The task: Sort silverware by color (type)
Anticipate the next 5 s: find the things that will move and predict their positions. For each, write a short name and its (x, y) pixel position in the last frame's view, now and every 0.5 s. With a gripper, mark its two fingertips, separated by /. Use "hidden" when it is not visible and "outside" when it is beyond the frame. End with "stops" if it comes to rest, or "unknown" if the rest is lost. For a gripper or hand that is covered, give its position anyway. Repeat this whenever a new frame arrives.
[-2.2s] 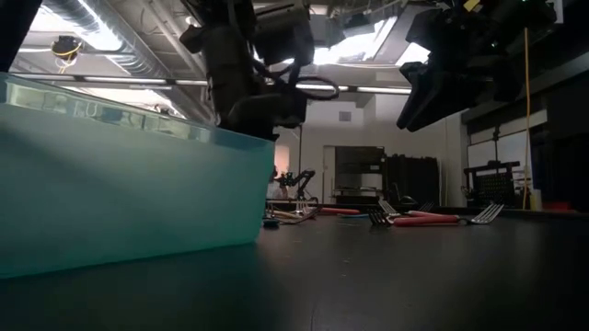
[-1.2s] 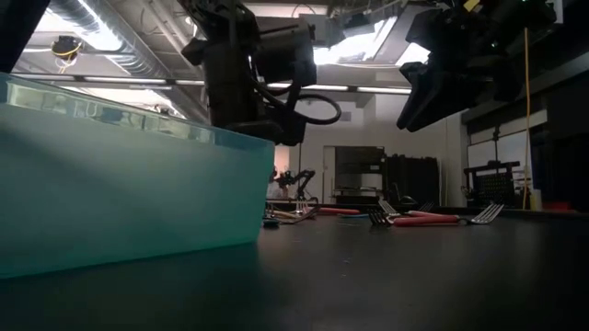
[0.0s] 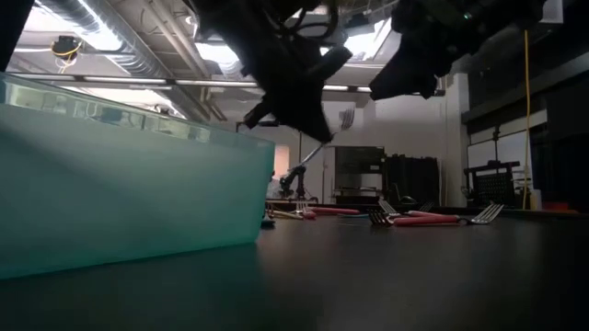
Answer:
blue-handled fork: (324, 143) (352, 111) (360, 100) (364, 96) (371, 96) (379, 100) (447, 39) hidden hidden hidden hidden
left gripper: (325, 143)/(332, 139) (354, 112)/(360, 107) (361, 102)/(367, 97) (363, 97)/(370, 92) (365, 95)/(371, 90) (366, 96)/(372, 89) (366, 99)/(371, 93) (360, 108)/(366, 102) stops
right gripper: (369, 86)/(373, 99) (365, 90)/(373, 101) (363, 87)/(372, 98) (362, 83)/(371, 92) (364, 82)/(371, 90) (368, 83)/(374, 89) (419, 29)/(424, 37) outside outside outside outside

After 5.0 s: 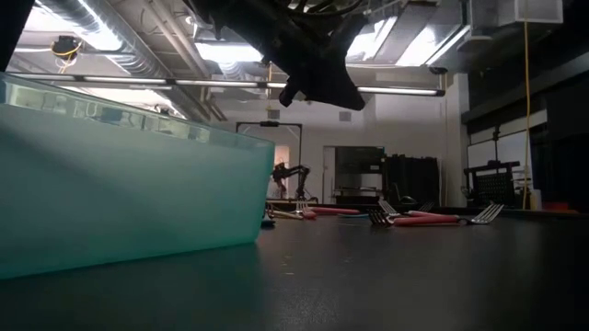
left gripper: (359, 110)/(364, 104) (359, 110)/(364, 104) (359, 110)/(365, 104) (359, 110)/(365, 104) (359, 110)/(365, 104) (358, 111)/(364, 105) (353, 116)/(359, 110) (341, 129)/(348, 123) (297, 162)/(310, 158) (258, 184)/(276, 182) (258, 185)/(278, 181)
right gripper: outside outside outside outside outside outside outside outside (466, 100)/(475, 104) (457, 105)/(465, 110) (456, 115)/(464, 120)

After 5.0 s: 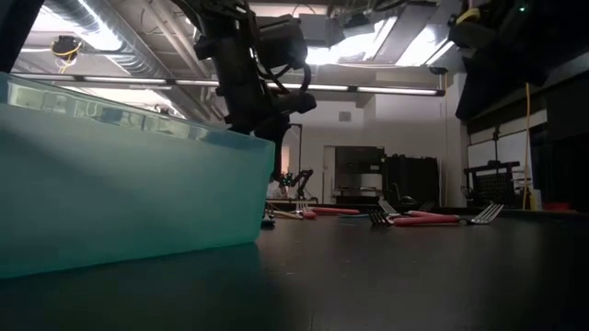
blue-handled fork: (265, 221) (265, 221) (265, 221) (265, 218) (266, 218) (283, 205) (340, 154) (381, 104) (396, 75) (400, 68) (402, 66)
left gripper: (258, 185)/(278, 181) (252, 210)/(272, 206) (250, 222)/(271, 219) (256, 225)/(264, 223) (259, 225)/(266, 223) (284, 207)/(291, 204) (344, 152)/(350, 147) (384, 102)/(388, 96) (398, 70)/(402, 66) (401, 64)/(403, 60) (401, 61)/(404, 57)
right gripper: (456, 115)/(464, 120) (454, 116)/(462, 120) (453, 116)/(462, 120) (453, 116)/(462, 120) (453, 116)/(462, 120) (453, 116)/(462, 120) (453, 112)/(462, 117) (433, 93)/(441, 100) (405, 69)/(412, 78) (398, 63)/(405, 72) (395, 64)/(403, 74)

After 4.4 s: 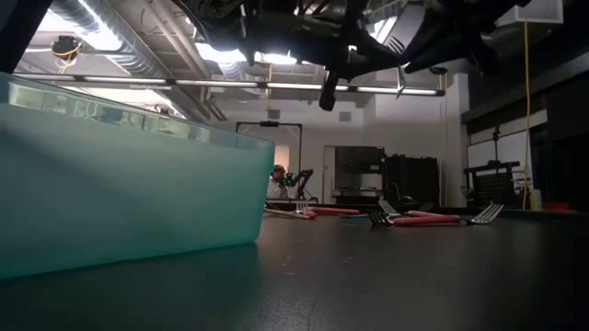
blue-handled fork: (399, 68) (401, 66) (403, 64) (405, 63) (406, 62) (410, 57) (421, 53) (453, 42) (515, 13) hidden hidden
left gripper: (400, 64)/(403, 61) (401, 62)/(404, 58) (402, 59)/(405, 55) (403, 57)/(406, 52) (403, 55)/(406, 51) (406, 52)/(408, 47) (406, 51)/(410, 43) (404, 56)/(410, 44) (399, 76)/(406, 66) (397, 78)/(404, 68) (395, 79)/(402, 70)
right gripper: (399, 63)/(406, 72) (395, 64)/(403, 74) (392, 66)/(400, 75) (389, 67)/(398, 77) (392, 70)/(399, 77) (395, 63)/(401, 71) (406, 60)/(411, 67) (438, 49)/(443, 54) (502, 15)/(507, 20) outside outside

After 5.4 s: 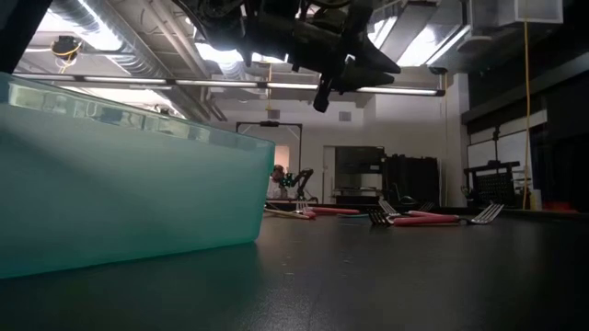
left gripper: (393, 80)/(401, 71) (393, 80)/(401, 71) (393, 80)/(401, 71) (393, 80)/(401, 71) (393, 80)/(401, 71) (393, 80)/(401, 71) (395, 79)/(402, 70) (397, 78)/(403, 68) (399, 73)/(406, 63) (365, 63)/(372, 52) (343, 59)/(349, 48)
right gripper: outside outside outside outside outside outside outside outside (502, 99)/(512, 104) (467, 114)/(476, 117) (460, 135)/(470, 137)

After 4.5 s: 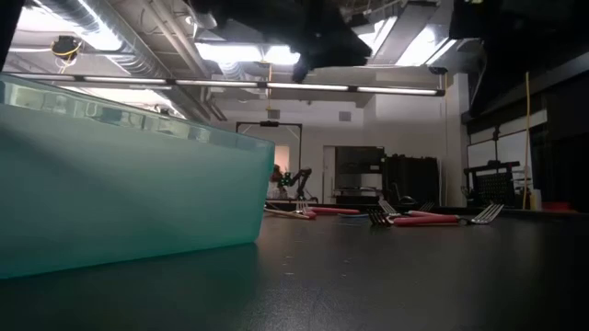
pink-handled fork: (447, 219) (447, 219) (447, 219) (447, 219) (447, 219) (447, 219) (448, 219) (448, 219) (435, 208) (412, 190) (372, 143)
dark metal fork: (392, 219) (392, 219) (392, 219) (392, 219) (392, 219) (392, 219) (391, 219) (391, 219) (387, 218) (382, 218) (379, 217)
left gripper: (365, 63)/(372, 52) (343, 59)/(349, 48) (320, 55)/(327, 44) (305, 42)/(312, 31) (303, 31)/(310, 16) (303, 30)/(309, 14) (303, 30)/(309, 14) (303, 30)/(309, 14) outside outside outside
right gripper: (467, 114)/(476, 117) (460, 135)/(470, 137) (452, 155)/(464, 156) (451, 183)/(466, 184) (451, 202)/(466, 203) (448, 209)/(463, 210) (451, 216)/(464, 217) (456, 223)/(466, 223) (448, 216)/(456, 216) (430, 200)/(439, 200) (390, 155)/(398, 155)

